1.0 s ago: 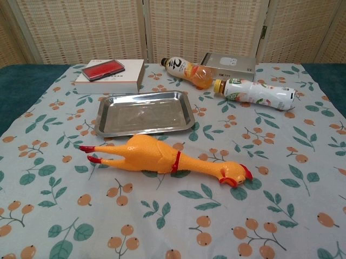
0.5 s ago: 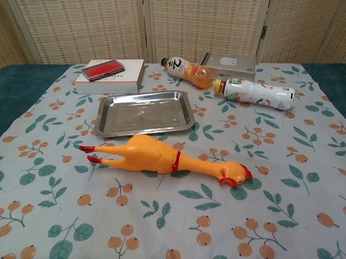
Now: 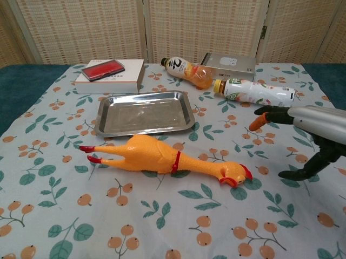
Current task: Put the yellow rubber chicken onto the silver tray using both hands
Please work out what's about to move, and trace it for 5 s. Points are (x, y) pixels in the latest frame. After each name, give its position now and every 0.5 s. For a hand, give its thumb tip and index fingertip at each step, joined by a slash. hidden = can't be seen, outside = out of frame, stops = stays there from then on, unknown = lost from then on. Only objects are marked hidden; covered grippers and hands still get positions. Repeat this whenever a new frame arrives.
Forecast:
yellow rubber chicken: (164, 159) (164, 159) (165, 161) (167, 154) (173, 134) (160, 127) (143, 126) (131, 121) (124, 120) (126, 120) (128, 123)
left robot hand: outside outside outside outside outside (34, 164)/(69, 106) (89, 148)/(112, 97) (105, 140)/(121, 92) (106, 134)/(119, 89) (106, 134)/(116, 96) (110, 135)/(112, 105)
right robot hand: (278, 174)/(250, 129) (203, 182)/(190, 153) (196, 180)/(197, 163) (202, 157)/(205, 145) (208, 140)/(213, 126) (194, 134)/(200, 120) (173, 135)/(179, 120) (160, 133)/(167, 118) (154, 133)/(161, 118) (156, 131)/(163, 116) (158, 133)/(165, 117)

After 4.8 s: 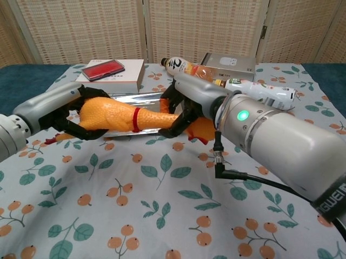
yellow rubber chicken: (128, 119) (130, 128) (134, 124) (136, 122) (138, 126) (151, 115) (165, 102) (162, 105) (143, 113) (148, 110) (149, 111)
silver tray: (145, 113) (145, 113) (145, 113) (145, 113) (145, 113) (145, 113) (145, 113) (145, 113) (128, 116) (125, 117) (125, 117)
left robot hand: (109, 129)/(112, 100) (111, 144)/(112, 112) (114, 141)/(129, 93) (118, 133)/(121, 104) (119, 140)/(124, 109) (106, 136)/(122, 95) (50, 110)/(68, 61) (10, 101)/(25, 54) (10, 100)/(24, 56) (13, 99)/(26, 55) outside
right robot hand: (158, 132)/(165, 116) (158, 134)/(165, 119) (164, 133)/(169, 118) (164, 132)/(169, 117) (166, 133)/(171, 117) (179, 123)/(184, 108) (190, 112)/(197, 99) (184, 114)/(191, 103) (165, 122)/(169, 109) (164, 118)/(162, 83) outside

